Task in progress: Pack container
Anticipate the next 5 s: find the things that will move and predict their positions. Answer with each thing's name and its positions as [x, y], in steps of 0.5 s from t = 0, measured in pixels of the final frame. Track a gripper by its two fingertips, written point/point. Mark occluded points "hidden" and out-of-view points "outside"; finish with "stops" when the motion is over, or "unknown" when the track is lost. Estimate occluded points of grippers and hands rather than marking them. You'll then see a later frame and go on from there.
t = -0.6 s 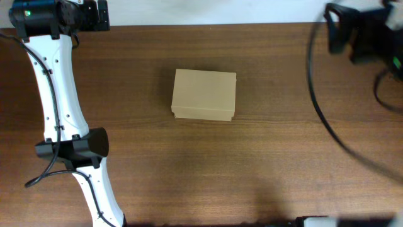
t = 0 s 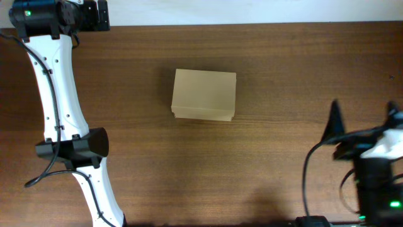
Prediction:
robot's left gripper: [68, 18]/[105, 17] [68, 18]/[105, 18] [68, 18]/[105, 18] [68, 18]/[105, 18] [78, 17]/[115, 18] [85, 29]/[131, 37] [59, 59]/[114, 65] [81, 114]/[126, 117] [86, 126]/[127, 126] [99, 133]/[136, 134] [105, 139]/[140, 141]
robot's right gripper: [332, 102]/[383, 103] [296, 142]/[333, 143] [289, 148]/[323, 149] stops

